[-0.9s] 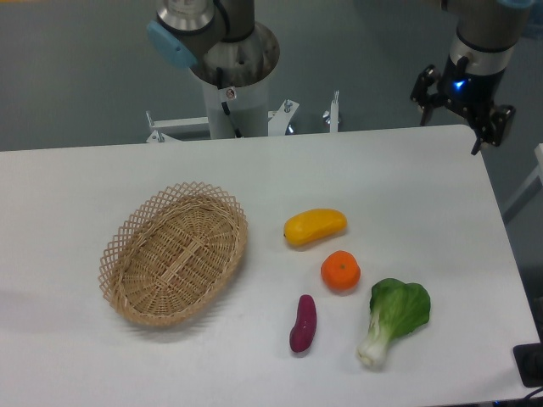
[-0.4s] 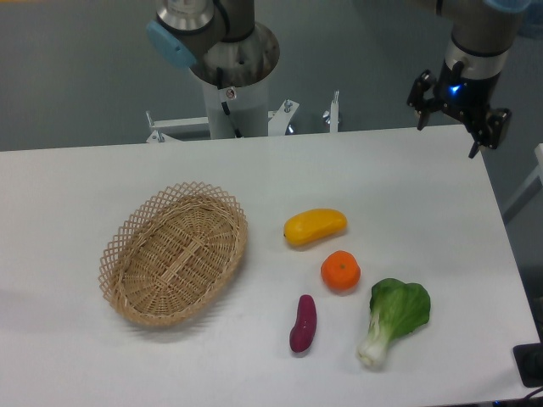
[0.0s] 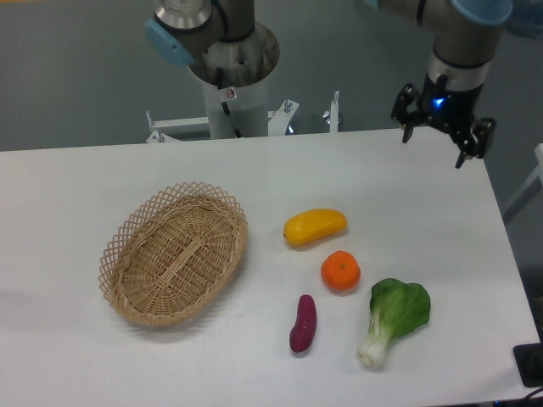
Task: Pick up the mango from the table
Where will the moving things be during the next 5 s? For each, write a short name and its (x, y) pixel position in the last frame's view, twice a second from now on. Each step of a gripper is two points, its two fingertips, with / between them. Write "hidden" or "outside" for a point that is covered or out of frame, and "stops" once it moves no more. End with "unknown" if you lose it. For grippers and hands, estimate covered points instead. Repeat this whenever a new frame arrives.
yellow mango: (315, 227) (315, 227) (315, 227) (315, 227) (315, 227) (315, 227) (315, 227) (316, 227) (335, 228) (367, 219) (404, 202)
gripper: (455, 163)/(406, 141) (419, 183)/(372, 165) (360, 208)/(323, 183) (342, 226)/(308, 199) (330, 227)/(301, 198) (327, 232)/(298, 203) (321, 234)/(295, 210) (319, 233)/(302, 216) (344, 235)/(325, 220) (380, 226)/(355, 210) (424, 205)/(394, 191)

